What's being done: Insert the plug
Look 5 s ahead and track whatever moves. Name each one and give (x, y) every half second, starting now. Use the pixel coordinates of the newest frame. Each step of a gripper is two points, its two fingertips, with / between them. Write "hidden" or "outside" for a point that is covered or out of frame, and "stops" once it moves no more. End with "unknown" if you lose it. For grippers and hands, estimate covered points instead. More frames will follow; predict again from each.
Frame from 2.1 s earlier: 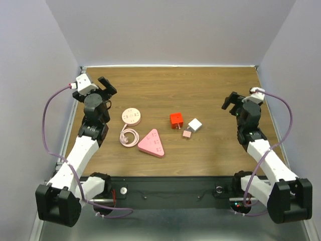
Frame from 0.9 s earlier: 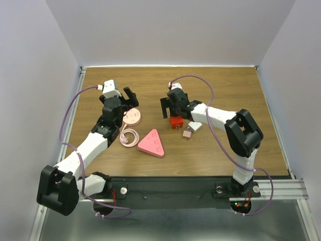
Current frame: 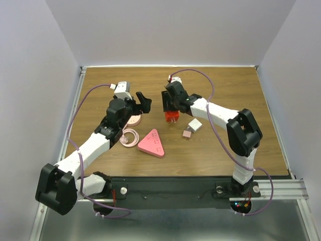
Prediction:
red cube plug adapter: (172, 114) (167, 106) (166, 105) (166, 107) (168, 107) (168, 110) (167, 110) (164, 110) (165, 109) (166, 111) (171, 114)
robot's left gripper: (135, 101)/(150, 100) (149, 103)/(162, 104) (154, 104)/(165, 105) (158, 106)/(167, 106) (161, 106)/(169, 107) (161, 108)/(168, 114) (160, 107)/(169, 115) (156, 107)/(166, 114) (157, 106)/(168, 111) (160, 107)/(171, 111) (164, 112)/(176, 116)
robot's right gripper: (165, 107)/(176, 105) (160, 97)/(171, 97) (159, 94)/(169, 95) (158, 98)/(168, 99) (161, 97)/(172, 98) (166, 90)/(181, 92) (164, 101)/(178, 101) (163, 109)/(176, 109) (170, 110)/(184, 111) (175, 105)/(190, 108) (174, 106)/(188, 109)

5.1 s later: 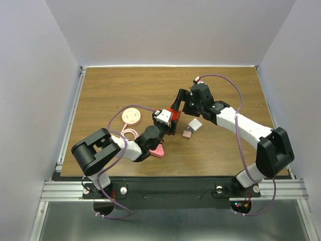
red cube plug adapter: (173, 115) (174, 116) (174, 114) (175, 116) (176, 116) (176, 116) (171, 117) (170, 122) (171, 124) (170, 123) (169, 122)
robot's left gripper: (166, 113)/(177, 118) (168, 113)/(179, 119) (167, 112)/(179, 118) (168, 116)/(179, 122) (170, 114)/(182, 123) (165, 119)/(175, 127) (164, 120)/(173, 129) (165, 120)/(173, 129) (168, 123)/(175, 131) (162, 119)/(172, 127) (160, 121)/(169, 128)
robot's right gripper: (172, 107)/(186, 110) (168, 109)/(181, 113) (166, 109)/(178, 113) (168, 112)/(180, 116) (171, 111)/(184, 112) (168, 114)/(180, 110) (163, 118)/(172, 111) (162, 124)/(168, 117) (163, 124)/(170, 118) (163, 119)/(173, 114) (162, 122)/(172, 116)

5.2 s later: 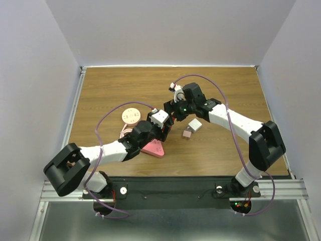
red cube plug adapter: (169, 121) (169, 121) (179, 104) (181, 101) (180, 101) (179, 101) (179, 100) (180, 99) (182, 103) (183, 110) (179, 112)
round pink power strip with cord: (131, 117) (131, 117) (131, 117) (131, 117) (131, 117) (131, 117) (134, 113) (150, 109) (166, 112) (171, 115) (171, 115)
robot's left gripper: (160, 121)/(170, 128) (158, 120)/(169, 127) (135, 114)/(151, 115) (124, 117)/(140, 114) (120, 117)/(135, 112) (121, 122)/(136, 117) (126, 121)/(138, 118) (137, 113)/(146, 112) (161, 116)/(168, 118) (161, 116)/(168, 119) (158, 116)/(166, 118)
robot's right gripper: (160, 123)/(170, 118) (160, 124)/(167, 119) (175, 102)/(184, 100) (177, 101)/(185, 100) (176, 101)/(185, 100) (176, 102)/(184, 100) (176, 100)/(185, 98) (176, 99)/(185, 98) (178, 101)/(186, 99) (179, 111)/(188, 108) (175, 113)/(183, 109)

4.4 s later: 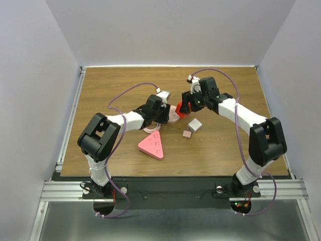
red cube plug adapter: (183, 110) (179, 112) (178, 112) (177, 112) (176, 112) (175, 112) (174, 112) (174, 113) (174, 113) (172, 112) (170, 110)
round pink power strip with cord: (171, 114) (171, 115) (171, 115) (171, 115) (171, 115) (171, 115) (171, 115) (170, 114) (170, 113) (169, 112) (167, 109)
robot's left gripper: (161, 116)/(168, 119) (158, 116)/(167, 118) (158, 116)/(166, 117) (160, 117)/(165, 118) (160, 117)/(165, 118) (160, 117)/(165, 118) (161, 117)/(165, 117) (161, 116)/(165, 117) (161, 115)/(164, 116) (161, 114)/(163, 114) (159, 112)/(162, 112)
robot's right gripper: (179, 111)/(188, 107) (176, 113)/(184, 109) (174, 116)/(181, 111) (173, 113)/(181, 108) (173, 113)/(180, 108) (172, 114)/(180, 109) (172, 114)/(179, 108) (172, 115)/(180, 109) (172, 115)/(180, 110) (169, 115)/(178, 110) (166, 113)/(175, 108)

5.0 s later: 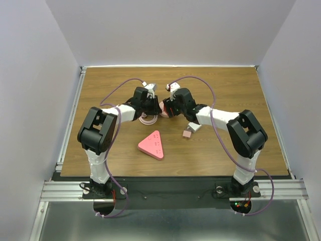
red cube plug adapter: (170, 110) (172, 112) (174, 115) (169, 117) (166, 117) (166, 117) (166, 117) (166, 118) (167, 119) (165, 119) (161, 118)
round pink power strip with cord: (167, 109) (169, 111) (171, 113) (166, 116) (164, 116) (164, 116) (164, 116) (167, 118) (170, 120) (167, 121) (164, 121)
robot's left gripper: (159, 112)/(162, 112) (152, 109)/(161, 109) (146, 103)/(156, 103) (144, 109)/(156, 109) (157, 115)/(169, 116) (156, 113)/(172, 114) (158, 116)/(173, 117) (161, 115)/(172, 119) (163, 119)/(172, 126) (156, 121)/(165, 130) (148, 117)/(159, 127)
robot's right gripper: (166, 113)/(175, 108) (168, 114)/(177, 110) (170, 117)/(180, 115) (159, 121)/(175, 119) (170, 116)/(187, 114) (178, 114)/(195, 113) (186, 111)/(203, 111) (187, 113)/(204, 114) (188, 123)/(205, 122) (190, 128)/(206, 127) (192, 127)/(208, 126)

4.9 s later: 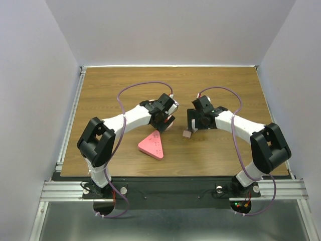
red cube plug adapter: (163, 119) (156, 116) (150, 114) stops
round pink power strip with cord: (165, 122) (160, 119) (155, 117) stops
white charger plug: (195, 125) (195, 125) (195, 125) (195, 126) (196, 126) (196, 126) (196, 126) (194, 125) (194, 121) (192, 114) (189, 116)
robot's left gripper: (149, 119)/(160, 129) (144, 114)/(156, 123) (132, 112)/(145, 120) (142, 107)/(156, 114) (152, 109)/(165, 116) (153, 109)/(166, 116) (154, 108)/(166, 116) (155, 108)/(167, 115) (165, 110)/(176, 117) (175, 111)/(185, 115) (181, 112)/(190, 114)
robot's right gripper: (191, 127)/(207, 127) (194, 127)/(210, 127) (193, 127)/(210, 127) (194, 130)/(209, 127) (189, 128)/(204, 123) (186, 128)/(200, 122) (187, 129)/(201, 123) (190, 131)/(202, 127) (193, 128)/(202, 124) (189, 119)/(198, 114) (185, 124)/(194, 117)

